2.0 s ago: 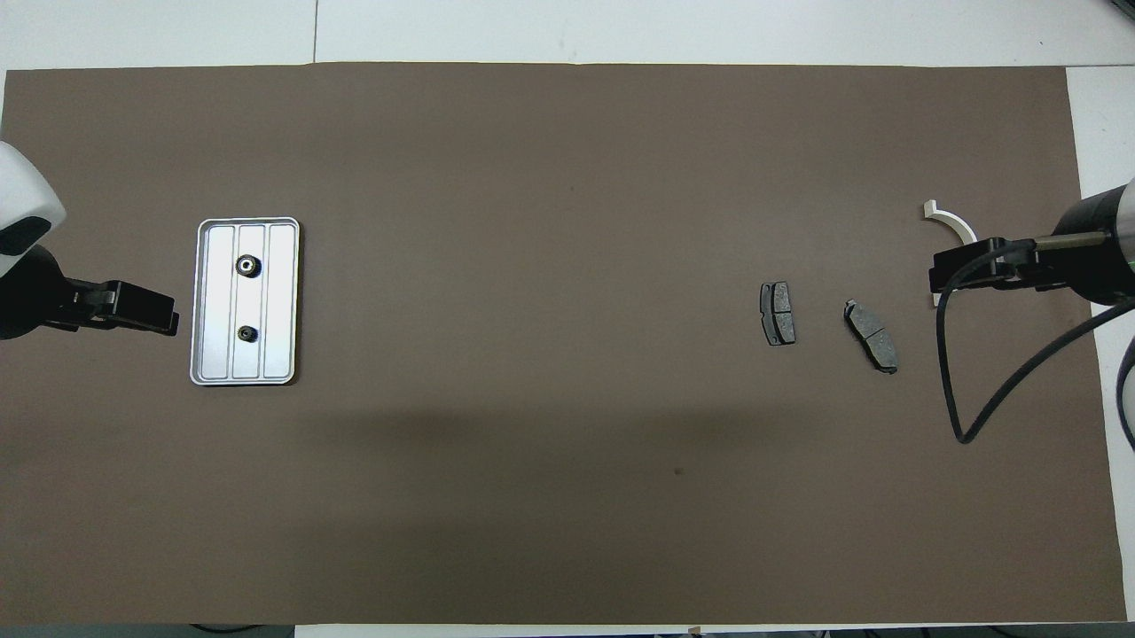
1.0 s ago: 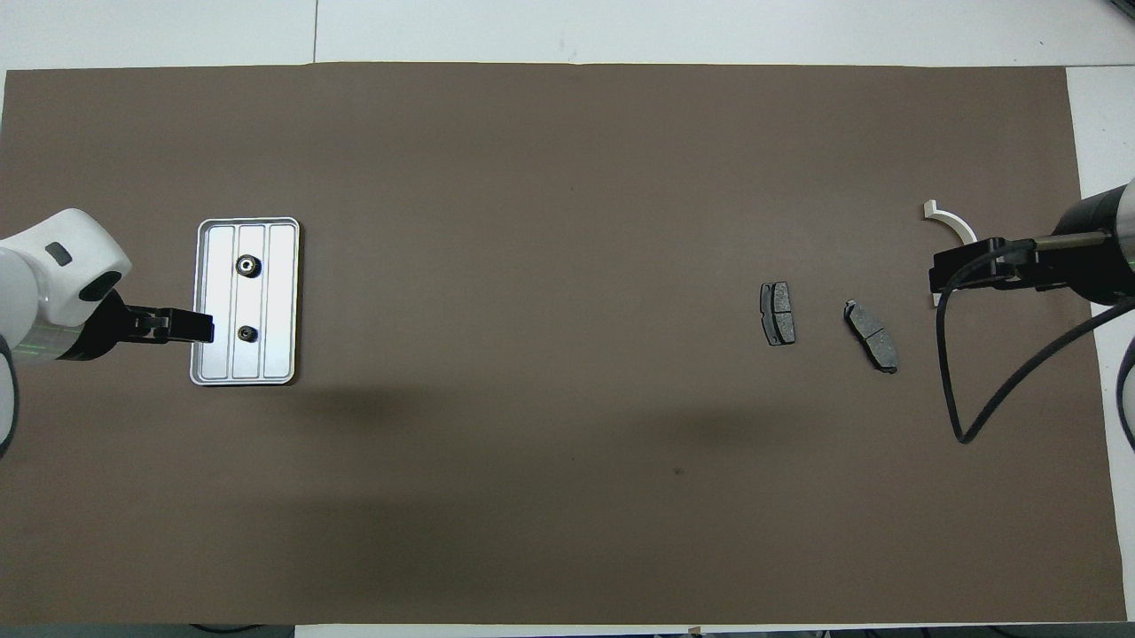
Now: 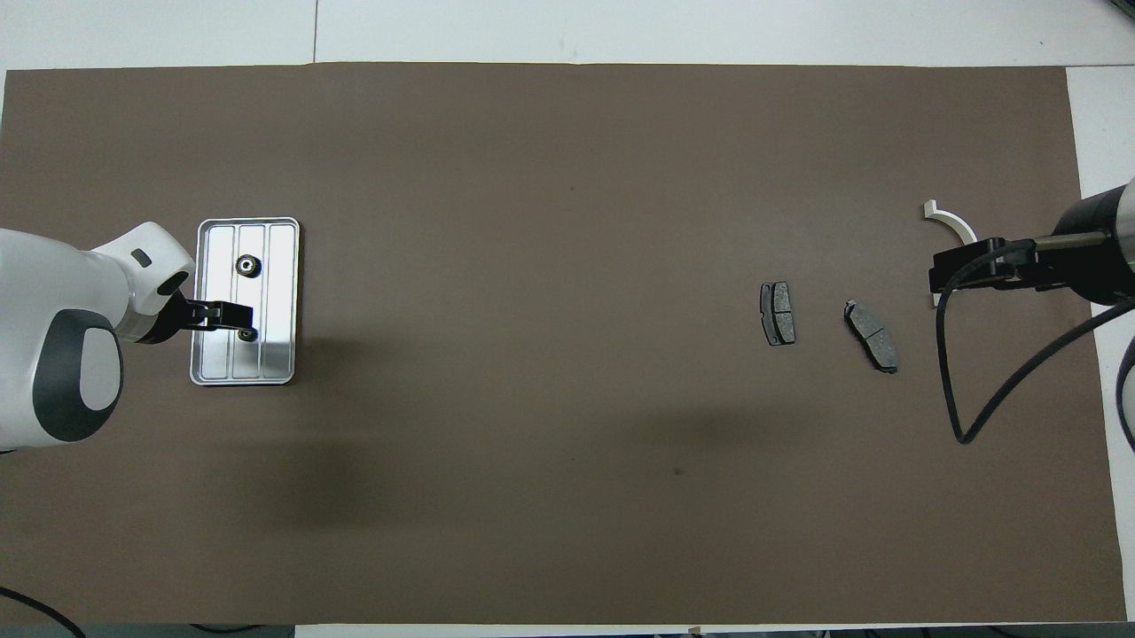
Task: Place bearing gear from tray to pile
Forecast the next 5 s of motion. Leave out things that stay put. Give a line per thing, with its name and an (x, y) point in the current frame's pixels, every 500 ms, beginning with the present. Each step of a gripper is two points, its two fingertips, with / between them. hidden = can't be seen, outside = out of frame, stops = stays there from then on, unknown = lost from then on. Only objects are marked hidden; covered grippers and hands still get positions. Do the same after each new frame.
small black bearing gear: (247, 333) (247, 333) (247, 333) (247, 333) (247, 333) (242, 329) (261, 297) (339, 272) (403, 282) hidden hidden
robot's left gripper: (241, 319)/(175, 319) (255, 321)/(191, 320) (260, 323)/(197, 322) (262, 325)/(200, 323) (264, 326)/(210, 324) (250, 326)/(234, 325) (225, 282)/(208, 282) (394, 270)/(377, 273) (487, 278)/(472, 283) stops
robot's right gripper: (1036, 278)/(937, 280) (1038, 278)/(939, 279) (1037, 279)/(938, 281) (1034, 279)/(936, 281) (1035, 279)/(936, 281) (1033, 285)/(935, 287) (1033, 292)/(936, 294) (1030, 297)/(933, 298) (1009, 287)/(916, 289) (939, 282)/(857, 281) (853, 267)/(782, 265)

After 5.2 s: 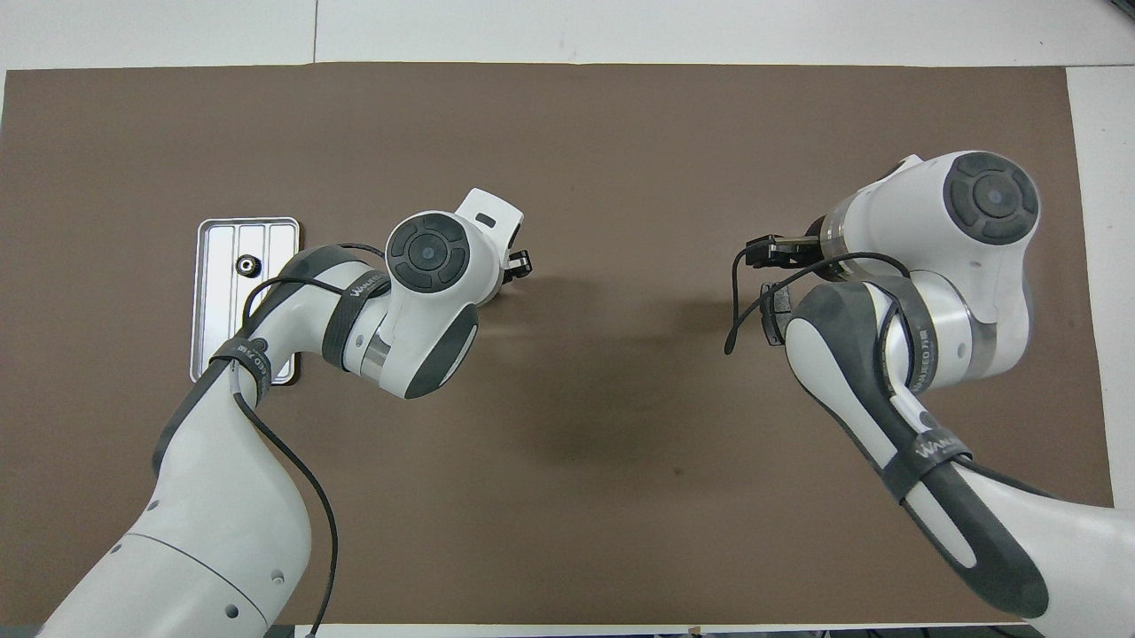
larger black bearing gear with silver centre: (248, 266) hidden hidden (248, 266) (248, 266) (248, 266) (248, 266) (248, 266) (248, 266) (246, 265) (225, 250)
robot's left gripper: (503, 272)/(468, 283) (430, 225)/(366, 238) (249, 222)/(178, 222) (249, 259)/(184, 255) (263, 265)/(201, 263) (261, 265)/(201, 263) (265, 262)/(206, 260) (264, 260)/(210, 258) (259, 260)/(223, 258) (252, 260)/(231, 259) (212, 230)/(188, 229)
robot's right gripper: (827, 261)/(760, 258) (789, 261)/(726, 256) (742, 272)/(679, 262) (671, 281)/(605, 270) (611, 281)/(546, 266) (565, 280)/(502, 263) (534, 282)/(471, 267) (514, 286)/(451, 272) (505, 292)/(444, 279) (517, 300)/(458, 288) (522, 301)/(469, 290)

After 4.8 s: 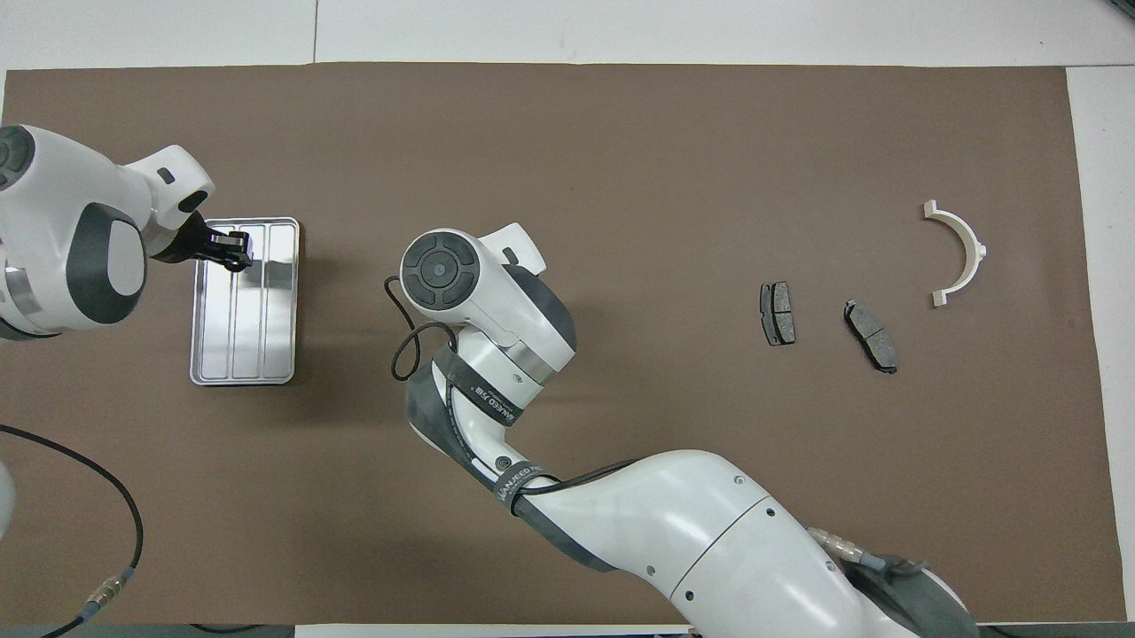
larger black bearing gear with silver centre: (236, 260) (205, 231) (211, 235) (215, 240) (221, 242) (301, 255) (381, 266) hidden hidden hidden hidden
robot's left gripper: (229, 242)/(206, 241) (209, 220)/(183, 220) (222, 225)/(197, 227) (225, 230)/(199, 231) (228, 233)/(203, 234) (308, 239)/(282, 242) (492, 287)/(468, 292) (510, 280)/(488, 285) stops
robot's right gripper: (518, 302)/(465, 290) (525, 299)/(473, 287) (510, 295)/(485, 289) (504, 293)/(490, 290) (529, 278)/(515, 274) (613, 219)/(597, 216) (736, 172)/(719, 172) (819, 176)/(802, 178) (846, 204)/(831, 207) (872, 213)/(857, 216) (873, 219)/(858, 221)

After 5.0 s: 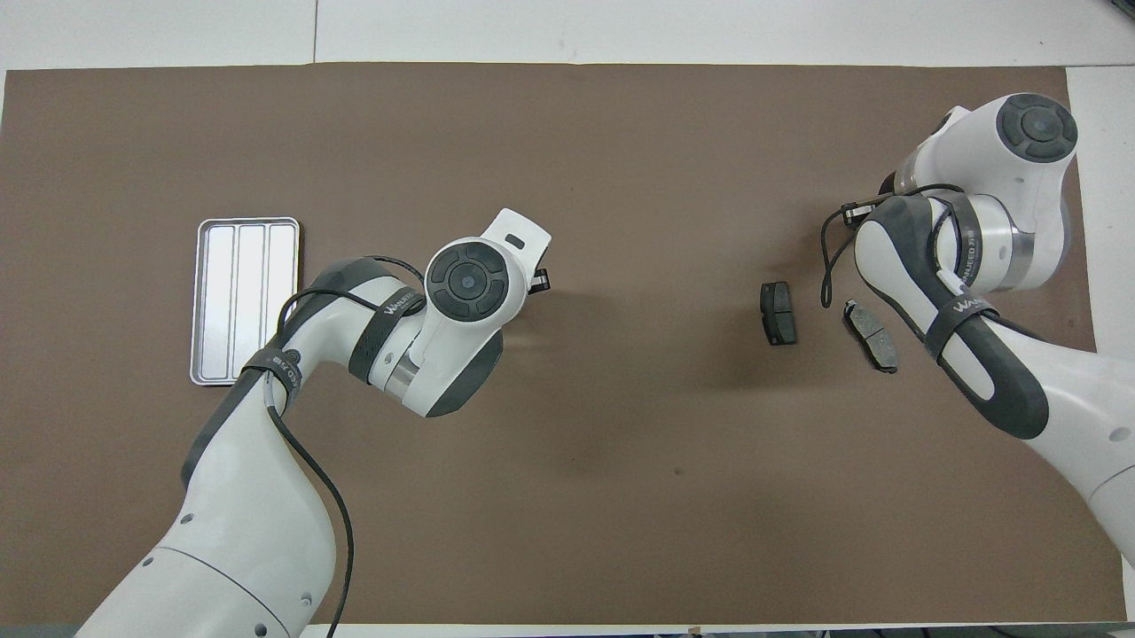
robot's left gripper: (512, 286)/(490, 292) (517, 250)/(459, 264) (372, 173)/(296, 188) (160, 212)/(64, 208) (155, 302)/(62, 297) (139, 295)/(44, 293) (120, 309)/(21, 307) (115, 320)/(14, 315) (115, 312)/(14, 306) stops
robot's right gripper: (873, 219)/(858, 222) (881, 217)/(856, 221) (899, 206)/(838, 218) (842, 221)/(774, 225) (690, 271)/(620, 254) (611, 300)/(544, 273) (565, 300)/(506, 273) (548, 300)/(490, 275) (540, 300)/(483, 277) (543, 301)/(488, 281) (533, 298)/(492, 283)

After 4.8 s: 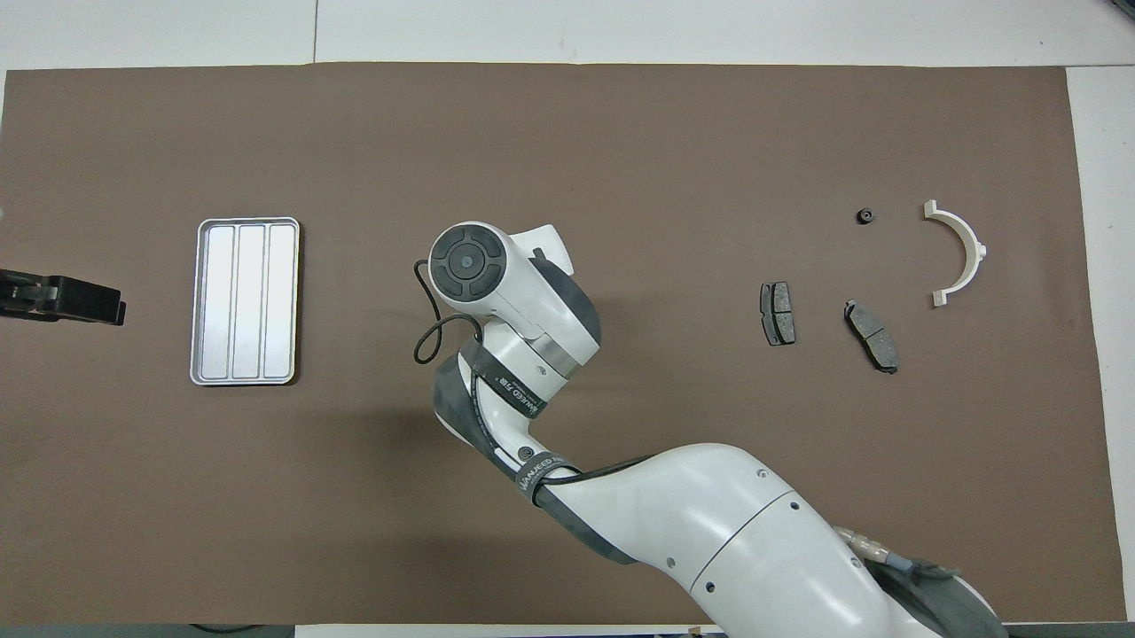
robot's left gripper: (110, 311)/(9, 305) (110, 315)/(9, 309) (115, 323)/(16, 316) (131, 324)/(36, 314) (133, 324)/(39, 314) (136, 323)/(43, 314) stops
robot's right gripper: (540, 300)/(489, 281) (529, 298)/(495, 286) (518, 298)/(498, 290) (528, 290)/(508, 282) (591, 247)/(568, 239) (699, 198)/(672, 196) (793, 190)/(767, 193) (826, 210)/(803, 213) (831, 235)/(808, 238) (832, 242)/(809, 245) (833, 249)/(811, 252)

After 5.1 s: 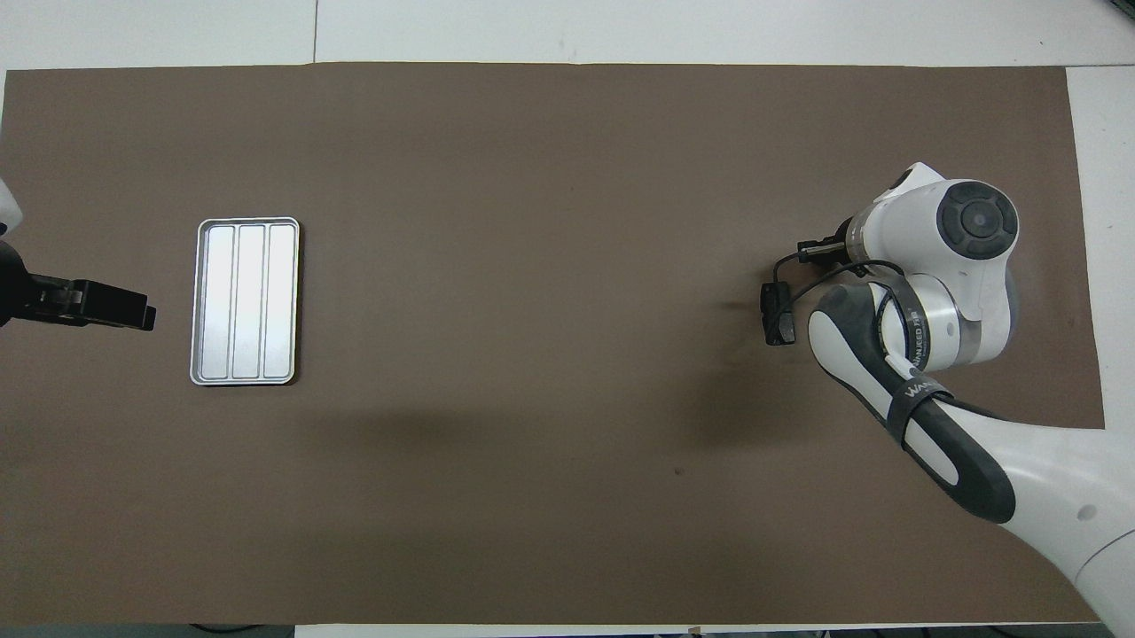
robot's right gripper: (836, 248)/(814, 251) (835, 247)/(808, 250) (865, 240)/(802, 248) (895, 234)/(825, 243) (925, 240)/(848, 249) (954, 272)/(869, 277) (982, 311)/(889, 319) (1021, 336)/(920, 344) (1019, 338)/(920, 345) (1008, 322)/(911, 328) (1017, 311)/(918, 317)

